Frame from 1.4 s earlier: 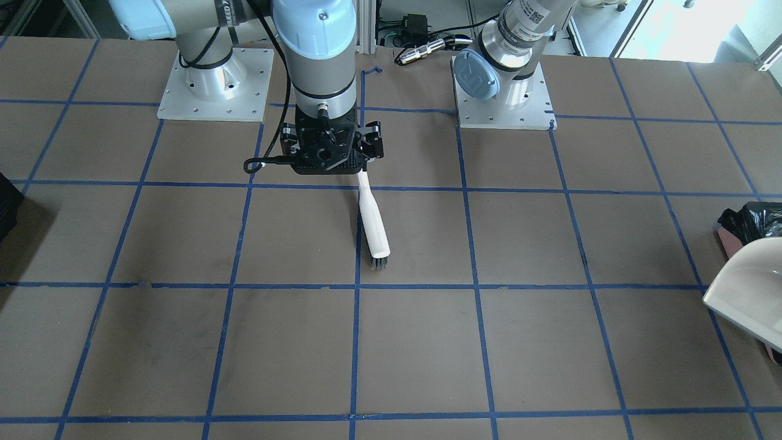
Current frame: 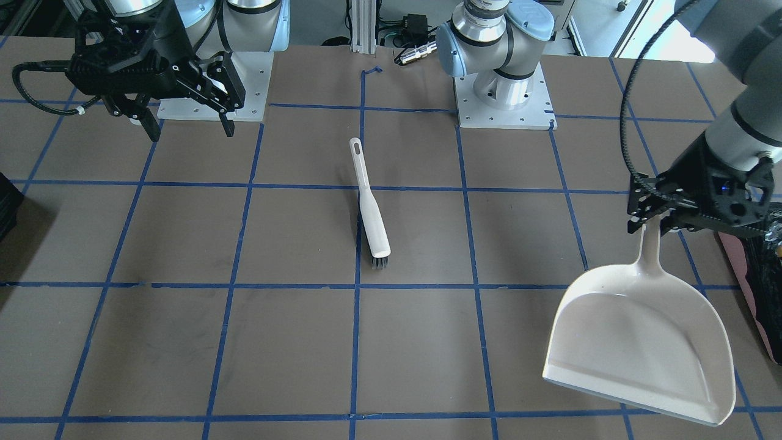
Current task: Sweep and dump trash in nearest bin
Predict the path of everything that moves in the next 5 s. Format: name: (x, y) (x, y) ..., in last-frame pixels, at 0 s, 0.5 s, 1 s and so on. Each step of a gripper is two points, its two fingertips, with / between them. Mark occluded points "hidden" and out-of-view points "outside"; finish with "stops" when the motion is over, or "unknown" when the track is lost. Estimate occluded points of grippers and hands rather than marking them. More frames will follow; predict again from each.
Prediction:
white plastic dustpan: (641, 334) (546, 336) (451, 338) (395, 348) (376, 367) (362, 378) (358, 373) (354, 368) (351, 365) stops
robot's left gripper: (647, 236)/(627, 230) (546, 236)/(526, 233) (462, 235)/(443, 231) (410, 253)/(392, 249) (389, 280)/(371, 277) (381, 292)/(364, 290) (379, 290)/(362, 289) (367, 283)/(350, 281) (366, 281)/(349, 280) (372, 281)/(343, 278) (388, 278)/(341, 270)

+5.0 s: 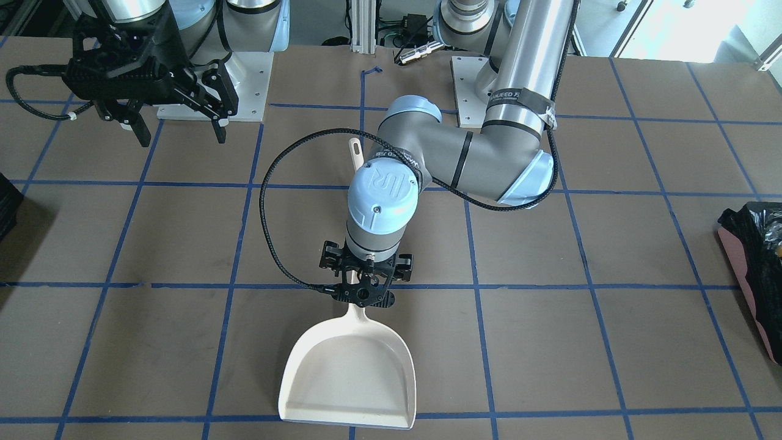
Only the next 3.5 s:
robot's left gripper: (387, 278)/(340, 270) (419, 276)/(368, 270) (446, 248)/(393, 245) (501, 197)/(443, 197) (569, 164)/(507, 159) (598, 149)/(535, 138) stops

